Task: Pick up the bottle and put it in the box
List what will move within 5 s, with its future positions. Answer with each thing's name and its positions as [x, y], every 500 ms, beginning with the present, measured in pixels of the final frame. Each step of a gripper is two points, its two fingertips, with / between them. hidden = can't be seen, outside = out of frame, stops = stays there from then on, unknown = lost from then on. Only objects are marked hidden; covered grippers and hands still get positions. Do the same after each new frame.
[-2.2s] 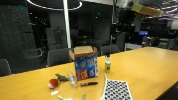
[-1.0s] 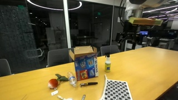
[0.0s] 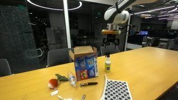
spray bottle with yellow label: [108, 64] [108, 64] [108, 64] [108, 64] [108, 63] [109, 57] [108, 44] [103, 37] [96, 35] [89, 41] [87, 46]
black robot gripper: [105, 48]/[115, 49] [105, 50]/[113, 51] [106, 53]/[113, 54] [106, 55]/[111, 56] [106, 56]/[110, 56] [107, 50]/[110, 50] [106, 37]/[109, 37] [101, 28]/[104, 28] [95, 26]/[98, 26] [89, 33]/[92, 34] [86, 39]/[90, 40]

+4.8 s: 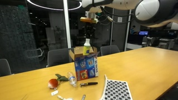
black robot gripper: [86, 38]/[89, 39] [86, 41]/[91, 41] [85, 43]/[93, 43] [86, 42]/[96, 43] [96, 27]/[109, 26] [106, 17]/[120, 17] [114, 22]/[126, 20] [124, 36]/[135, 35] [131, 48]/[142, 47] [135, 52]/[146, 51] [139, 56]/[150, 55]

